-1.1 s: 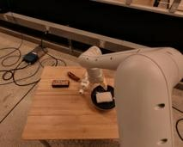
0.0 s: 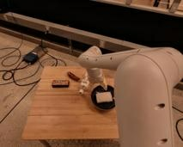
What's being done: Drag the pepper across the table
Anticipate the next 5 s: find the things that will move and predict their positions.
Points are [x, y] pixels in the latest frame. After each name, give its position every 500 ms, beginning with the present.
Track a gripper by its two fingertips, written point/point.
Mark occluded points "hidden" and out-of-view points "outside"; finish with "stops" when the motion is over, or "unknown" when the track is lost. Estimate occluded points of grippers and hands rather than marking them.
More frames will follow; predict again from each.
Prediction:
robot's right gripper: [92, 91]/[107, 90] [92, 91]/[107, 90] [92, 91]/[107, 90] [91, 89]/[105, 88] [85, 84]/[98, 80] [79, 82]/[91, 77] [74, 81]/[85, 74] [71, 81]/[81, 74] [71, 81]/[81, 74] [74, 82]/[83, 75] [75, 83]/[81, 78]

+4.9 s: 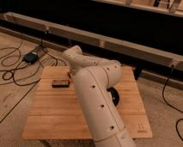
dark red pepper: [73, 77] [74, 77] hidden hidden hidden [75, 96] [78, 106] [80, 115] [80, 122] [80, 126] [77, 129]
robot's right gripper: [74, 83]/[82, 77] [77, 82]/[78, 81] [76, 84]/[77, 84] [76, 88]/[77, 87] [76, 94]/[77, 93] [79, 102]/[79, 101] [81, 112]/[82, 111] [84, 122]/[84, 120] [84, 129]/[85, 128] [81, 137]/[87, 126] [78, 142]/[88, 122]

